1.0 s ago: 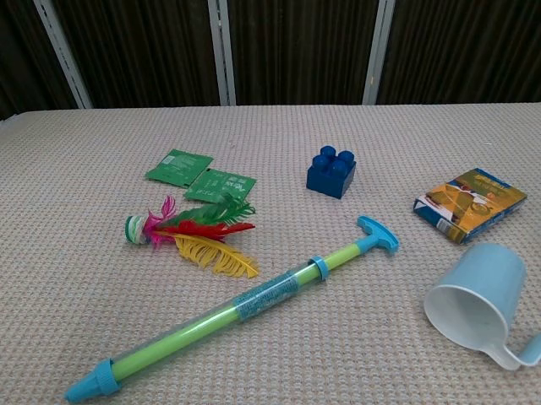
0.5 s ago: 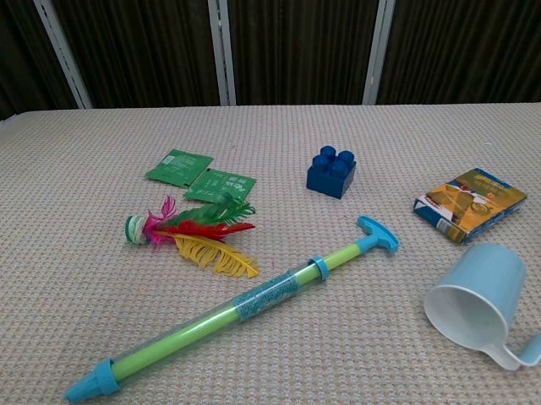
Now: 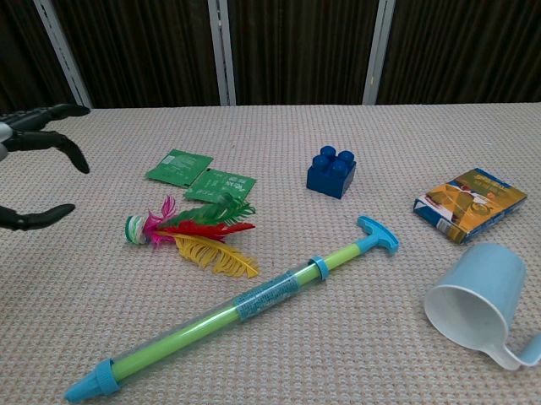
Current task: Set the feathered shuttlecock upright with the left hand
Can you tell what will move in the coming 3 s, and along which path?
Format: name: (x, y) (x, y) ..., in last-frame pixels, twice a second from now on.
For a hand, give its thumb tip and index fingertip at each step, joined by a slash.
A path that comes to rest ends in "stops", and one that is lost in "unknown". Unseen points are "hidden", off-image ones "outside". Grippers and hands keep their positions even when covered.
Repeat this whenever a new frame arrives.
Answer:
colorful feathered shuttlecock: (194, 232) (194, 232) (194, 232) (178, 218) (91, 183) stops
five-fingered robot hand: (74, 207)/(87, 172) (205, 240)/(212, 210) (242, 248)/(237, 238) (222, 208)/(205, 211) (74, 178)/(52, 183) outside outside

